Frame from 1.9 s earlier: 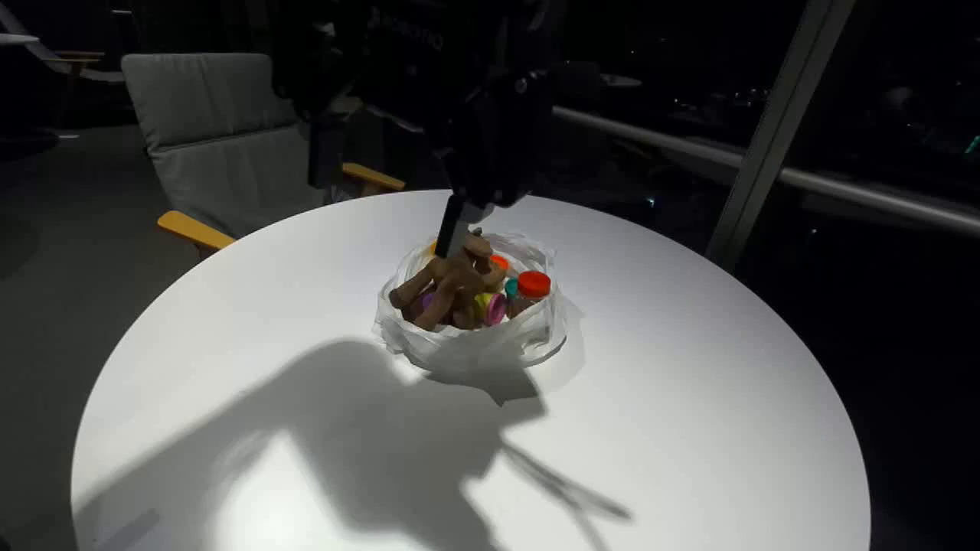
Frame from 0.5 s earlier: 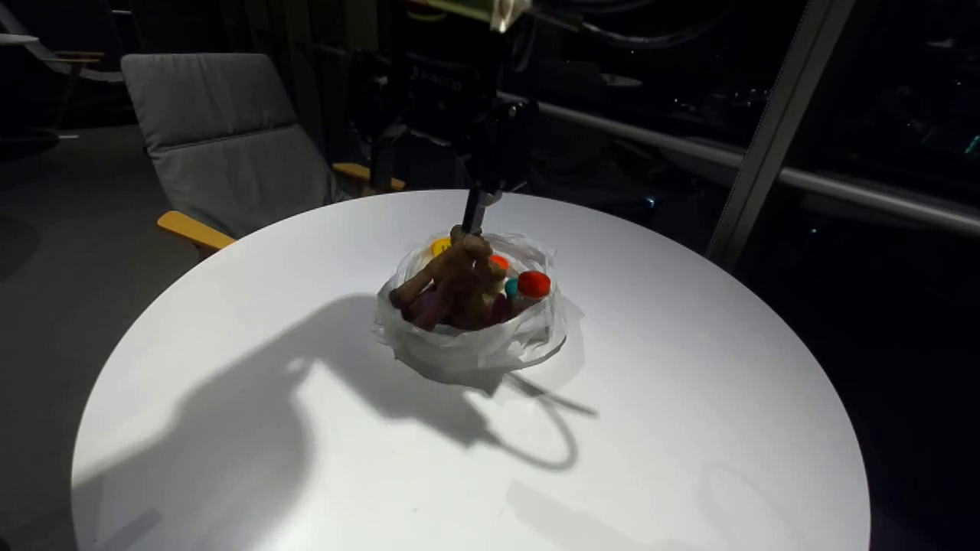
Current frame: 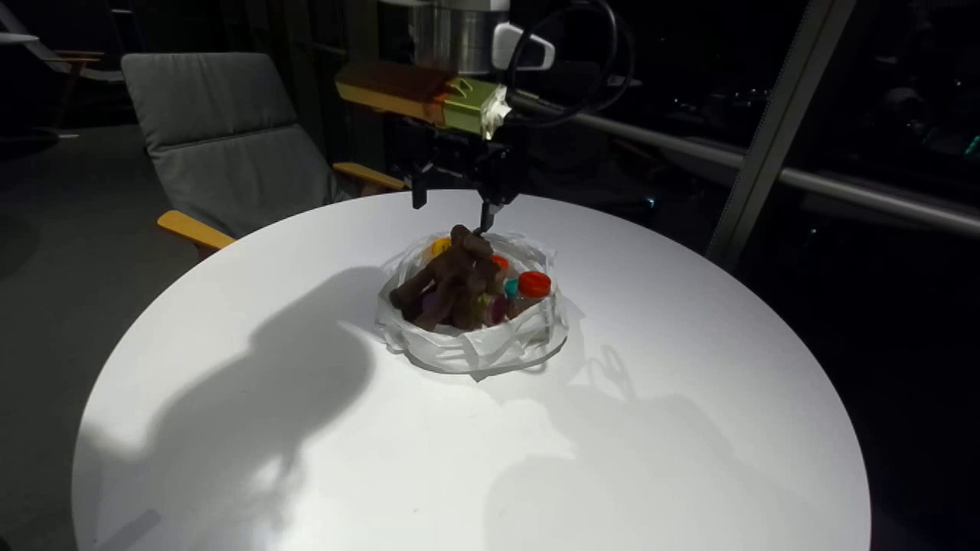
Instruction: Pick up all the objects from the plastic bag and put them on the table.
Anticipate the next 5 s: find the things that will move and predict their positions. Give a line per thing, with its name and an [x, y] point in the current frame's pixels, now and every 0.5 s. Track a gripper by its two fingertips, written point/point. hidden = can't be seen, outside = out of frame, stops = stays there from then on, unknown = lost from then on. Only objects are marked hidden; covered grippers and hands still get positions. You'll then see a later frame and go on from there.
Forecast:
brown plush moose: [452, 285] [452, 285] [457, 272] [462, 258] [467, 245] [499, 223] [536, 306] [555, 433] [611, 448] [634, 455] [634, 455]
gripper: [485, 229]/[423, 209] [489, 247]/[435, 230] [496, 273]/[448, 258] [489, 273]/[470, 268] [488, 213]/[481, 211] [535, 178]/[527, 175] [587, 268]/[578, 262] [604, 394]/[595, 388] [668, 386]/[622, 359] [588, 267]/[524, 236] [567, 268]/[501, 243]

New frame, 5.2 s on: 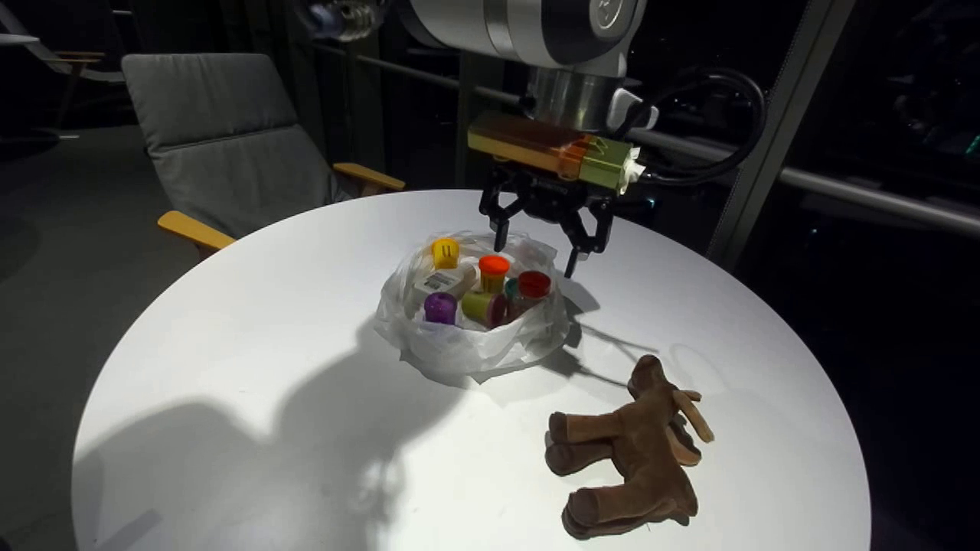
spice jar with red lid: [525, 302] [525, 302] [528, 301] [533, 300] [541, 282] [520, 302] stops
gripper: [569, 276]/[503, 254] [568, 288]/[505, 268] [569, 297]/[511, 279] [560, 294]/[528, 287] [567, 272]/[534, 267] [545, 289]/[512, 283] [550, 295]/[519, 286] [553, 292]/[515, 278] [557, 272]/[504, 253] [564, 276]/[514, 255] [548, 288]/[502, 263]

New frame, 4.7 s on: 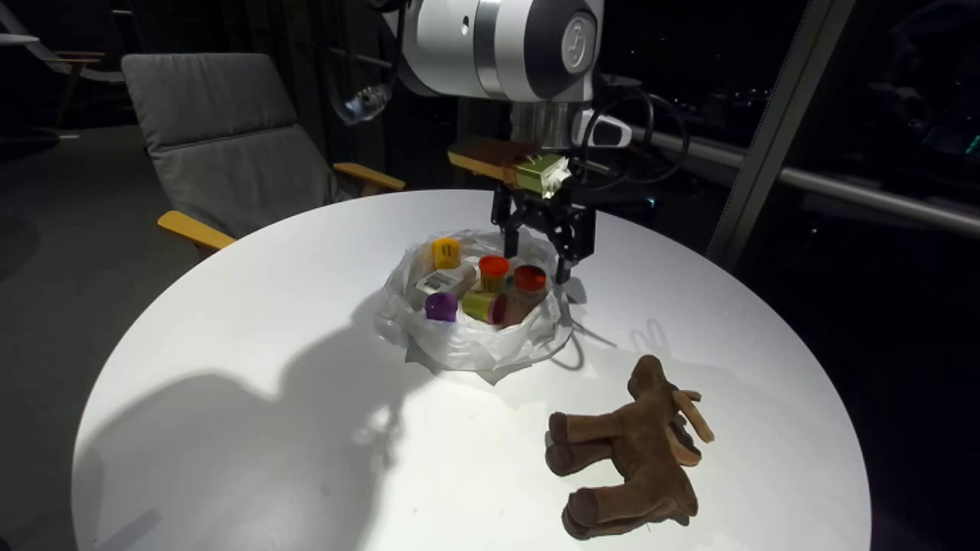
spice jar with red lid: [522, 297] [522, 297] [522, 297] [522, 297] [522, 297] [522, 297] [521, 296] [521, 295] [528, 268] [541, 264] [555, 295]
gripper: [563, 284]/[514, 261] [541, 290]/[496, 263] [533, 297]/[493, 265] [524, 301]/[484, 267] [541, 310]/[492, 281] [544, 297]/[492, 273] [548, 293]/[501, 273] [542, 291]/[514, 281] [548, 264]/[519, 254] [572, 223]/[539, 209] [576, 289]/[543, 267]

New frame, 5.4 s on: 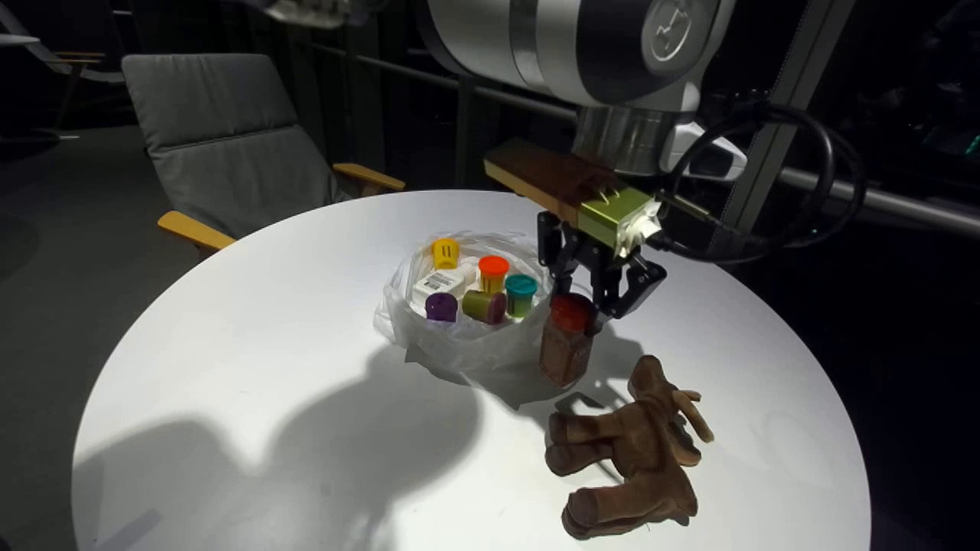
spice jar with red lid: [567, 341] [595, 361] stops
gripper: [591, 333]/[560, 310] [627, 354]/[596, 331] [648, 350]/[591, 310] [627, 302]/[568, 264] [521, 236]/[469, 208] [497, 262]/[447, 235] [518, 291]/[468, 267] [541, 295]/[492, 273] [546, 306]/[498, 283] [537, 316]/[500, 298] [532, 302]/[508, 292]

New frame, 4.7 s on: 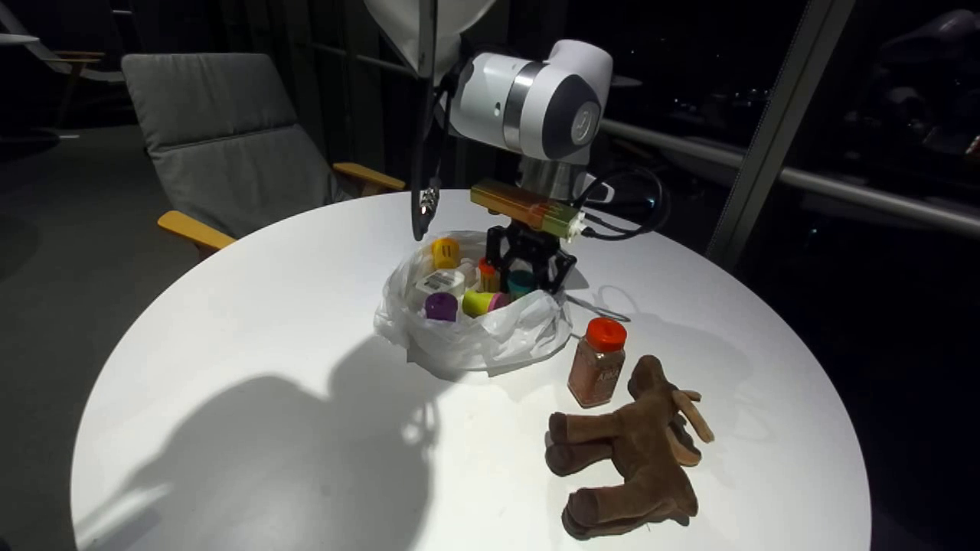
green tub with teal lid: [521, 291] [521, 274] [528, 231] [508, 261] [486, 310] [467, 356] [487, 355] [507, 353] [527, 349] [527, 368] [525, 390]
gripper: [531, 311]/[505, 299] [531, 293]/[507, 284] [539, 251]/[514, 241] [520, 280]/[495, 267] [507, 327]/[482, 310] [473, 385]/[447, 360] [397, 455]/[372, 424] [494, 394]/[466, 367] [542, 383]/[510, 355] [536, 397]/[504, 370] [532, 424]/[501, 397]

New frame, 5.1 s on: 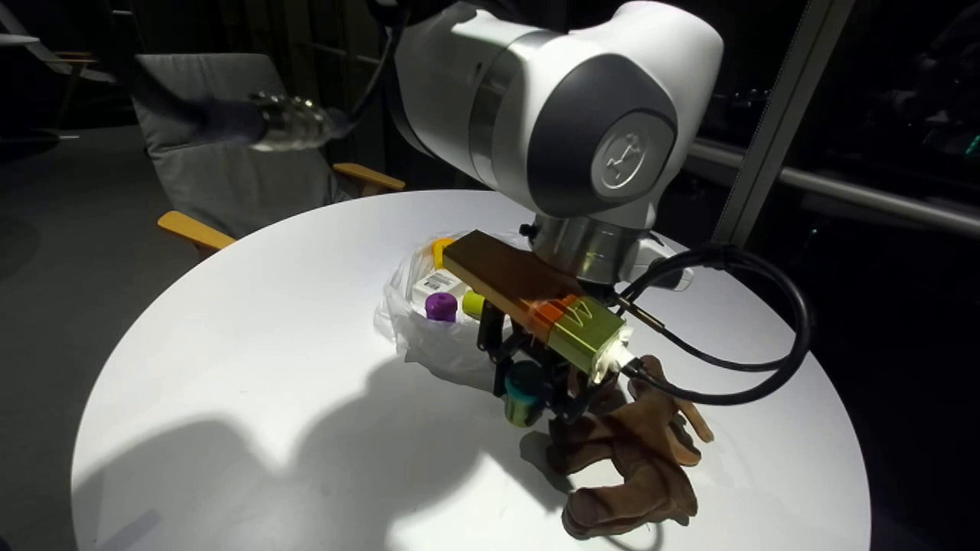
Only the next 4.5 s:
green tub with teal lid: [525, 395] [521, 408] [518, 415] stops
gripper: [532, 427]/[501, 400] [533, 437]/[492, 403] [539, 409]/[477, 362] [502, 298]/[440, 267] [498, 252]/[439, 229] [498, 260]/[441, 240] [513, 259]/[459, 243] [518, 271]/[466, 255] [515, 282]/[466, 267] [509, 285]/[470, 273]

